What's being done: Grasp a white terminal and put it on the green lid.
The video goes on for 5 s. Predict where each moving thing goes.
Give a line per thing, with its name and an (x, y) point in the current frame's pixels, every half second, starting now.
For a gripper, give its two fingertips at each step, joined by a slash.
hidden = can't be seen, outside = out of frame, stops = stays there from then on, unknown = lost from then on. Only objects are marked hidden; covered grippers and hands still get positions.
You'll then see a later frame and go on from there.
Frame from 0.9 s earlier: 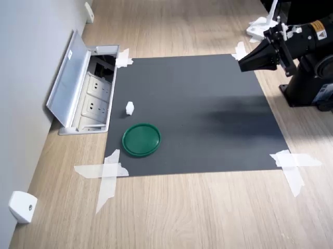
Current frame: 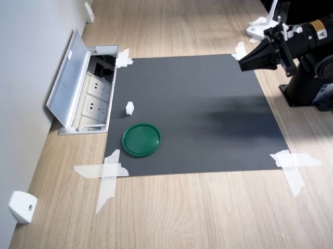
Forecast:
gripper: (241, 66)/(241, 66) (238, 25)/(238, 25) (221, 20)/(221, 20) (207, 35)/(201, 29) (163, 45)/(148, 28) (138, 73)/(126, 57) (137, 97)/(119, 82) (138, 110)/(120, 96) (140, 116)/(123, 102) (135, 112)/(128, 105) (137, 107)/(134, 106)

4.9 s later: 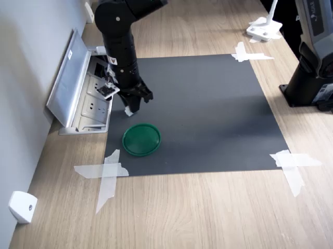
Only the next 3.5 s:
white terminal block: (130, 109) (132, 117) (138, 126) (144, 130) (146, 132) stops
gripper: (135, 109)/(132, 107) (135, 104)/(132, 102) (141, 122)/(138, 120) (149, 131)/(145, 129) (153, 126)/(131, 112) (158, 6)/(155, 2) outside (246, 29)/(246, 29)

